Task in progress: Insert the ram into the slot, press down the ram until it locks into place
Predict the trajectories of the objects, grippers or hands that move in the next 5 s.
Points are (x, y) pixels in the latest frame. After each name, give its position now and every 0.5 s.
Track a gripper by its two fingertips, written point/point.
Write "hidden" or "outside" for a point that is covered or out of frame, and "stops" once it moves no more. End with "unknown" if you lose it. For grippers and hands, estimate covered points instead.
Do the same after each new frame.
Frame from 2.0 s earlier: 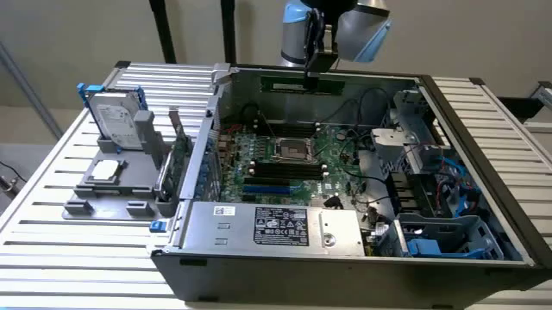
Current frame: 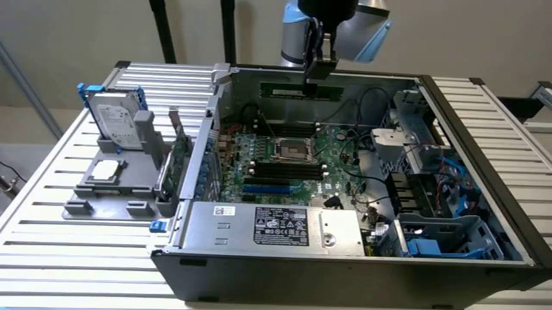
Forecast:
green RAM stick: (301, 91) (300, 99) (300, 107) (299, 114) (295, 118) (292, 122) (291, 127) (291, 130) (291, 134) (291, 138) (291, 141)
gripper: (309, 87)/(309, 88) (308, 93)/(309, 94) (308, 100)/(308, 101) (307, 108)/(307, 109) (302, 113)/(302, 114) (299, 117)/(299, 118) (298, 121)/(298, 122) (297, 125)/(297, 126) (296, 129)/(297, 130) (296, 132)/(296, 134) (296, 136)/(296, 137)

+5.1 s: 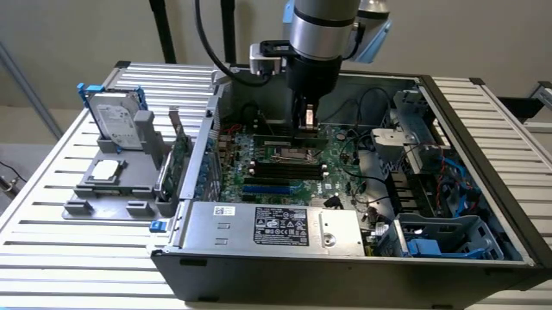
green RAM stick: (291, 142) (291, 146) (291, 149) (290, 153) (289, 158) (289, 164) stops
gripper: (296, 137)/(296, 138) (295, 141)/(296, 142) (296, 144)/(296, 145) (295, 148)/(295, 149) (294, 155)/(294, 157) (293, 159)/(293, 160) stops

